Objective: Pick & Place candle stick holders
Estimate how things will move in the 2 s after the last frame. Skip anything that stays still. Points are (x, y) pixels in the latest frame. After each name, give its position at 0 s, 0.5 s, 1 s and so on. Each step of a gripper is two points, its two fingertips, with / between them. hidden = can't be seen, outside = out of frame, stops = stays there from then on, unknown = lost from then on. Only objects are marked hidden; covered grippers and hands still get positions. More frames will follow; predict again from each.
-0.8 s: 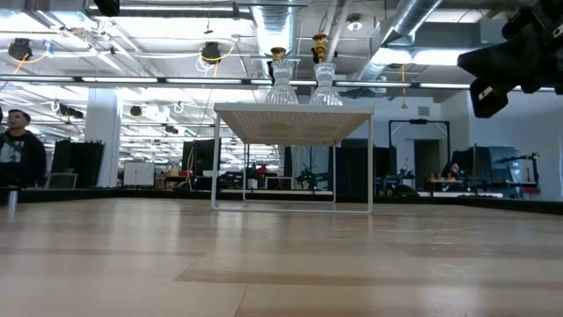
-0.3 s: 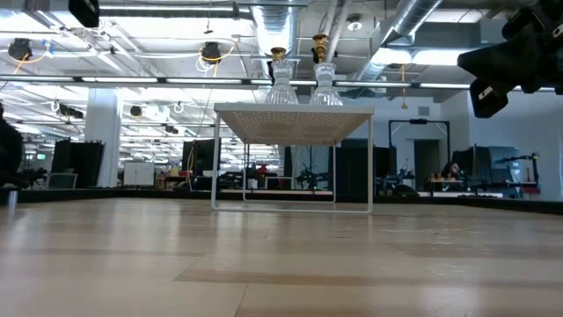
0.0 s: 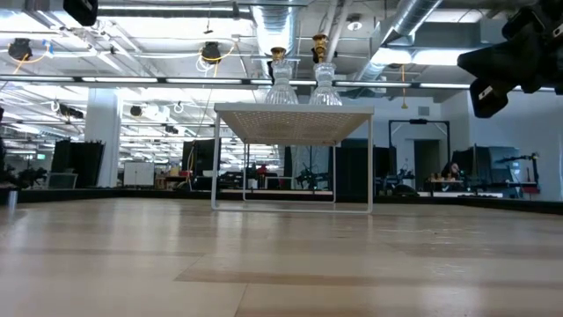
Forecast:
robot's left gripper: outside (98, 20)/(98, 19) (97, 65)/(97, 65) (96, 75)/(96, 74) (97, 74)/(96, 73)

